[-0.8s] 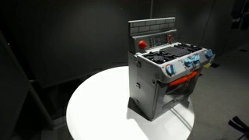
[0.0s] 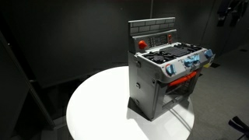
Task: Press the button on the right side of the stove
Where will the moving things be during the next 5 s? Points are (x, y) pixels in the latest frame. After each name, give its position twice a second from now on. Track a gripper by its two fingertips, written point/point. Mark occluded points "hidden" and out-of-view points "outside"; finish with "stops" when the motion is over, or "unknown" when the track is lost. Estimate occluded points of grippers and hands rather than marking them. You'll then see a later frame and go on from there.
black robot gripper: (220, 26)/(232, 26) (199, 22)/(214, 23) (186, 27)/(201, 26) (181, 30)/(196, 30) (176, 34)/(191, 33) (174, 35)/(188, 34) (173, 35)/(187, 34) (172, 36)/(186, 35) (171, 37)/(185, 36) (172, 37)/(186, 36) (178, 36)/(192, 35)

